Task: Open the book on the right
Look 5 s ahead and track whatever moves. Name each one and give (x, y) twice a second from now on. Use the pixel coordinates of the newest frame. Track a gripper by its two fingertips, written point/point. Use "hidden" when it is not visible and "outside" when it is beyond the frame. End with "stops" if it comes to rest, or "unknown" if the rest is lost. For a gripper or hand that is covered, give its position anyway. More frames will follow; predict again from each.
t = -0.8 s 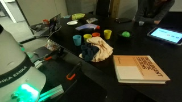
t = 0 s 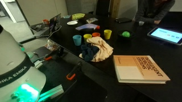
orange and white hardcover book: (139, 69) (139, 69) (139, 69) (139, 69) (139, 69) (139, 69) (139, 69) (139, 68) (138, 65) (137, 62) (136, 60)
black two-finger gripper: outside outside outside (135, 50)/(144, 68) (136, 62)/(146, 78) (140, 67)/(149, 83) (138, 66)/(146, 82) (139, 61)/(146, 78) (138, 49)/(144, 65) (136, 37)/(141, 53) (128, 31)/(133, 44)

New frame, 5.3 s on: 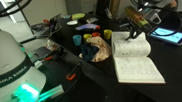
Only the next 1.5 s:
orange and white hardcover book: (135, 58) (136, 63) stops
black two-finger gripper: (119, 30)/(126, 40) (120, 32)/(129, 40) (129, 31)/(143, 40) (131, 27)/(143, 34)

